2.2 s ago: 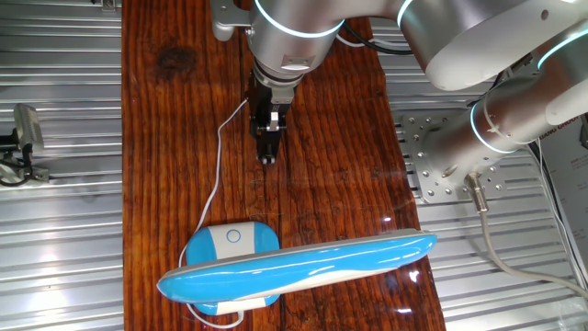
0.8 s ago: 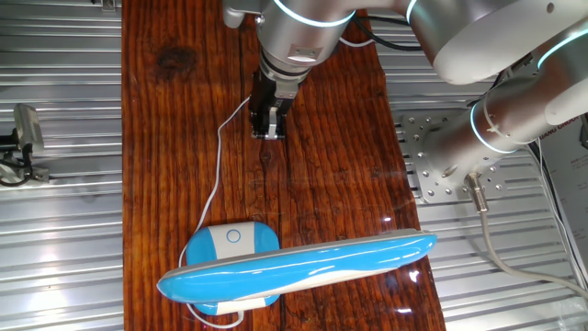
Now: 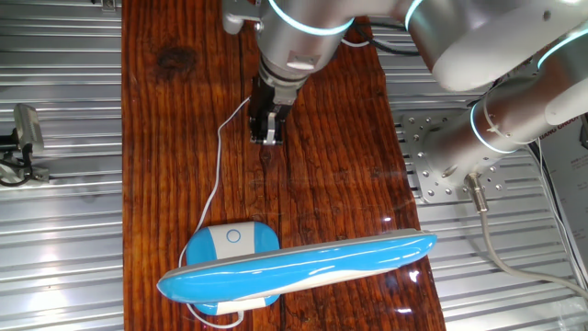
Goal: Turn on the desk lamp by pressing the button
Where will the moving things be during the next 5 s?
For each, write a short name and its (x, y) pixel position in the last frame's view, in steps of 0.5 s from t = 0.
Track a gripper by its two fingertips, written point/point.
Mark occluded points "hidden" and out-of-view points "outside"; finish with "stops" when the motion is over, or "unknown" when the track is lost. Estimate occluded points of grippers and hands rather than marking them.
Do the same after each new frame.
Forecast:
gripper: (256, 138)/(256, 138) (255, 149)/(255, 149) (254, 156)/(254, 156) (253, 163)/(253, 163) (254, 167)/(254, 167) (253, 172)/(253, 172) stops

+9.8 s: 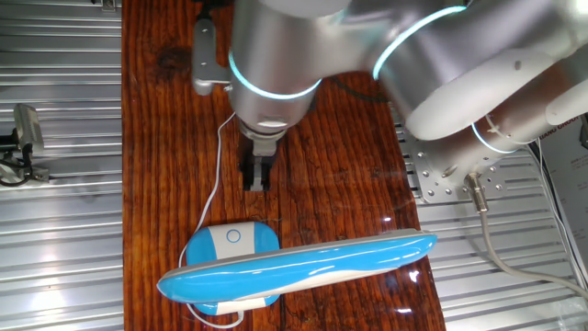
gripper: (249, 179)/(249, 179) (240, 195)/(240, 195) (237, 204)/(237, 204) (233, 210)/(233, 210) (229, 217)/(229, 217) (227, 223)/(227, 223) (225, 225)/(225, 225) stops

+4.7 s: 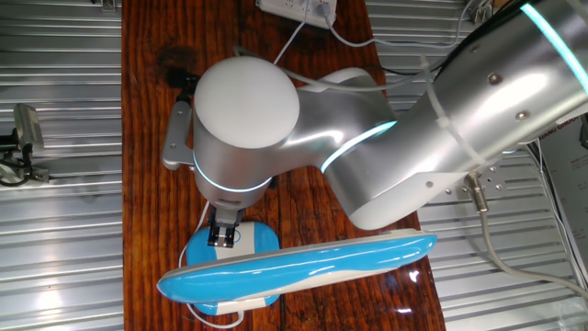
gripper: (222, 227)/(222, 227) (222, 227)/(222, 227) (222, 227)/(222, 227) (222, 227)/(222, 227) (222, 227)/(222, 227) (224, 226)/(224, 226) (223, 227)/(223, 227) (222, 228)/(222, 228) (223, 227)/(223, 227) (225, 229)/(225, 229) (234, 231)/(234, 231)

